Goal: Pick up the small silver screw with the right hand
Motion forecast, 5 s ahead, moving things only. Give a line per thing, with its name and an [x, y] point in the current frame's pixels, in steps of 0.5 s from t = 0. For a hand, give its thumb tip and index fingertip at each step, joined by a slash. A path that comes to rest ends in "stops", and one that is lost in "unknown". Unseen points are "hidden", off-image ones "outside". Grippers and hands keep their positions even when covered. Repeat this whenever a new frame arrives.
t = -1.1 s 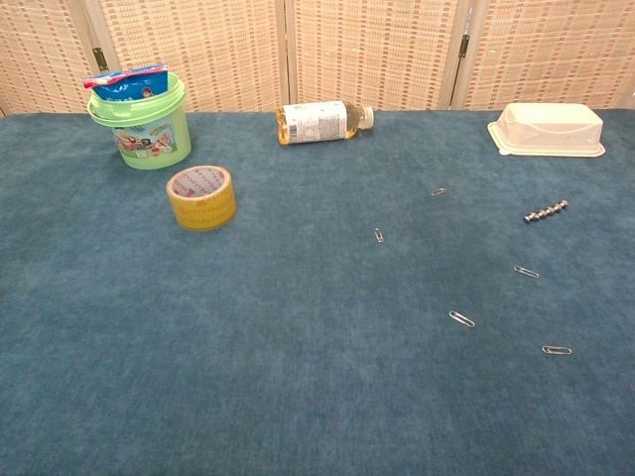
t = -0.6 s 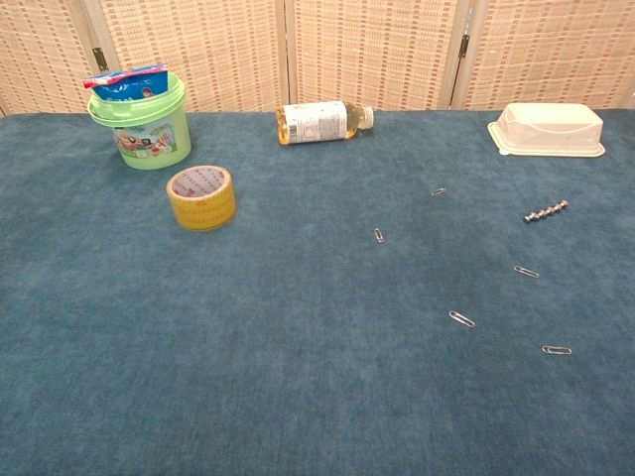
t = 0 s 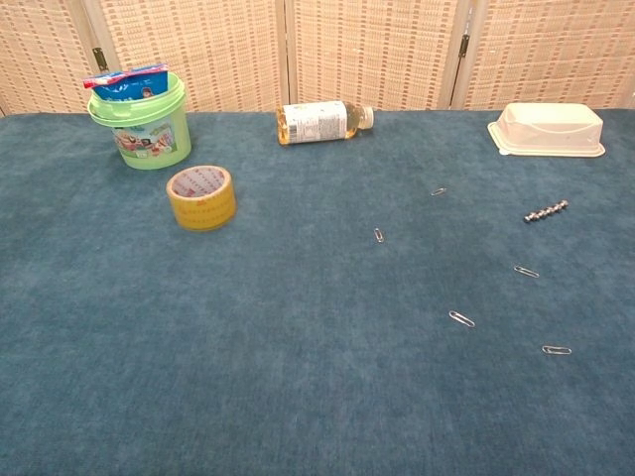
silver magnetic bead rod: [546, 211] [546, 211] [546, 211] [546, 211] [547, 211] [545, 208] [535, 200] [524, 191] [515, 200] [502, 233] [540, 253]
right robot hand: outside [587, 211]/[568, 190] [545, 219]/[530, 204] [538, 220]/[528, 209] [535, 222]/[531, 213] [534, 219]/[530, 211] [533, 205]/[529, 196] [534, 190]/[529, 180] [528, 199]/[523, 188] [519, 231]/[514, 219] [558, 251]/[552, 240]

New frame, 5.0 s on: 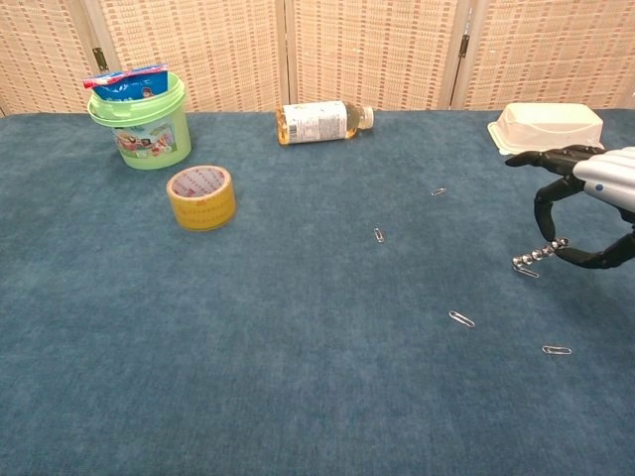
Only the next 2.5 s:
silver magnetic bead rod: [540, 253] [547, 249] [565, 218] [606, 203] [632, 217] hidden
silver paper clip: [527, 272] [529, 262] [542, 232] [590, 214] [631, 223] hidden
right robot hand: [558, 251]/[552, 240] [567, 248]/[561, 236] [587, 217]/[581, 205] [612, 192]/[606, 179] outside outside

